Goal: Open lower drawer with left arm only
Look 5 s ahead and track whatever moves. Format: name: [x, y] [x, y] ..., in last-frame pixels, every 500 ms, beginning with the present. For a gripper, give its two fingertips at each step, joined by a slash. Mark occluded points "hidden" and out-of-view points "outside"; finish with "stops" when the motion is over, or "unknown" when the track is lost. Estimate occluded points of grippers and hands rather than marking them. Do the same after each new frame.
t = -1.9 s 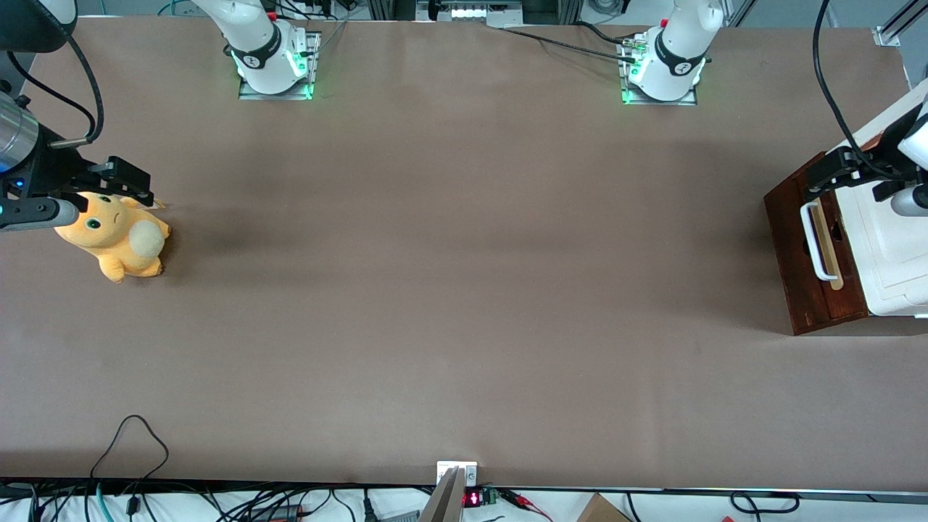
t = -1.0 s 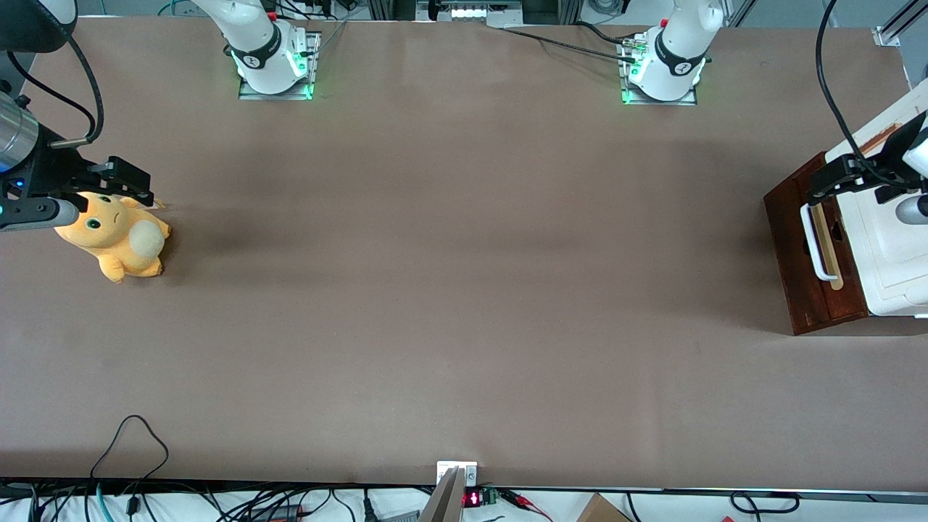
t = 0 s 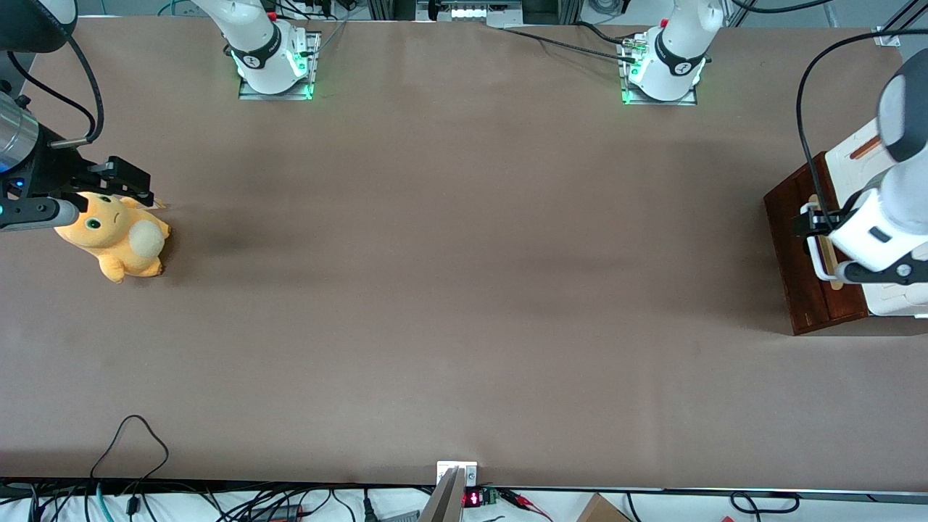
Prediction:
gripper: [803, 232]/[868, 230] [813, 229]/[880, 225] [809, 241]/[867, 240] [800, 260]/[848, 257] [799, 264]/[840, 259] [790, 258]/[828, 254] [788, 251]/[824, 248] [798, 247]/[835, 244] [802, 244]/[838, 241] [805, 239]/[840, 237] [810, 239]/[839, 236]

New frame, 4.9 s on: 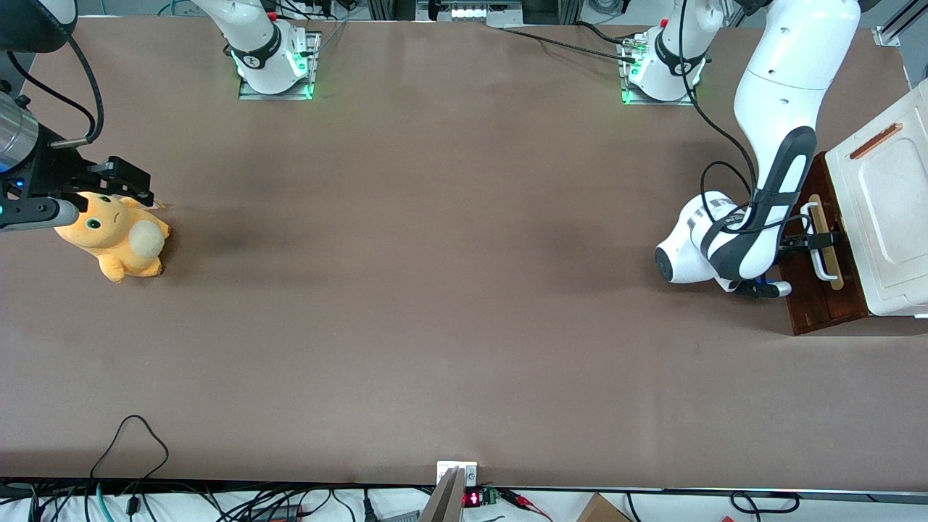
gripper: [810, 239]/[839, 236] [814, 238]/[837, 236] [816, 237]/[835, 236] [813, 238]/[830, 237] [812, 237]/[827, 236] [817, 235]/[828, 233] [818, 235]/[826, 233] [818, 235]/[826, 233] [817, 236]/[825, 234] [809, 237]/[817, 235] [797, 238]/[805, 236]

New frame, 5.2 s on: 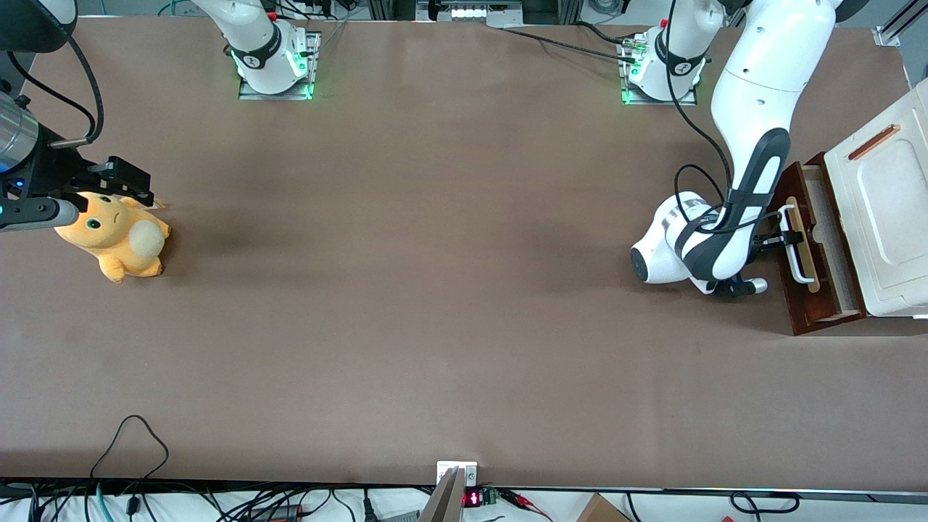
wooden drawer with white handle: [850, 242] [840, 242] [830, 242] [819, 241] [814, 241] [810, 241] [808, 241] [805, 241] stops
gripper: [794, 238]/[802, 236] [784, 238]/[792, 237] [772, 237]/[779, 236] [760, 235]/[766, 233] [756, 235]/[763, 233] [752, 234]/[758, 232] [750, 234]/[757, 233] [748, 234]/[754, 232] [742, 233]/[748, 230] [726, 229]/[743, 224] [713, 232]/[746, 222]

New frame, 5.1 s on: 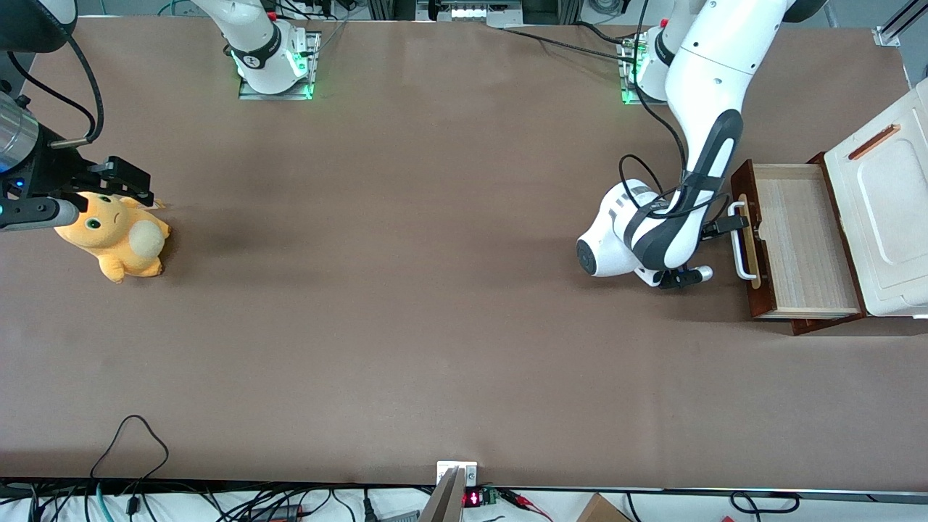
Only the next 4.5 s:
gripper: [713, 232]/[745, 222] [717, 242]/[761, 233] [758, 235]/[817, 229] [776, 233]/[834, 225] [802, 234]/[858, 226] [784, 232]/[841, 232] [783, 226]/[841, 227] stops

